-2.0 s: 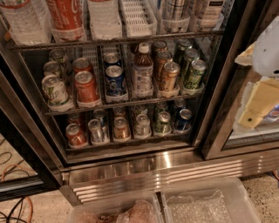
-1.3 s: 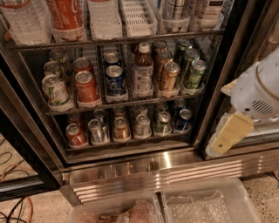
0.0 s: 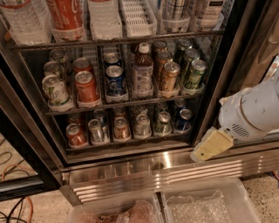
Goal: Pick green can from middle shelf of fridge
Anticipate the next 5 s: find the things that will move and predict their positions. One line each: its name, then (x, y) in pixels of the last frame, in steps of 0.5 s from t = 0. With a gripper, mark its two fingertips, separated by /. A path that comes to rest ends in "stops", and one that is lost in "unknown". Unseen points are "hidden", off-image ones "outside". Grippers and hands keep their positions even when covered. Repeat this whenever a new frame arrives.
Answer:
robot gripper: (194, 158)/(220, 101) (189, 154)/(220, 105) (184, 154)/(222, 115) (180, 152)/(224, 121) (179, 146)/(226, 116) (177, 136)/(227, 113) (175, 125)/(228, 109) (175, 118)/(229, 107) (172, 115)/(226, 105) (168, 110)/(223, 103) (165, 106)/(220, 102)

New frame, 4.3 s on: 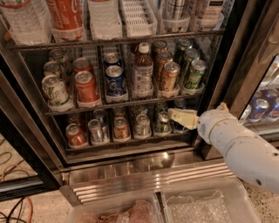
robot gripper: (169, 112)/(223, 104) (167, 107)/(221, 102) (171, 103)/(213, 101) (176, 100)/(207, 99) (178, 97)/(207, 96) (179, 94)/(206, 93) (179, 91)/(206, 90) (180, 87)/(207, 86) (183, 84)/(209, 84) (184, 82)/(209, 81) (184, 78)/(207, 77)

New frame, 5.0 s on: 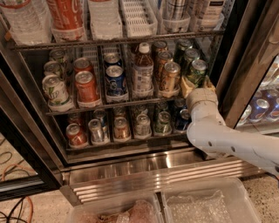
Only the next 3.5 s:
green can: (195, 76) (195, 76) (195, 76) (195, 76) (194, 75) (196, 73) (200, 72) (201, 81)
robot gripper: (184, 78)/(207, 77) (183, 77)/(207, 77) (183, 77)/(207, 77) (183, 77)/(206, 77) (182, 76)/(206, 76) (184, 74)/(209, 73) (186, 73)/(213, 73) (186, 84)/(215, 82)

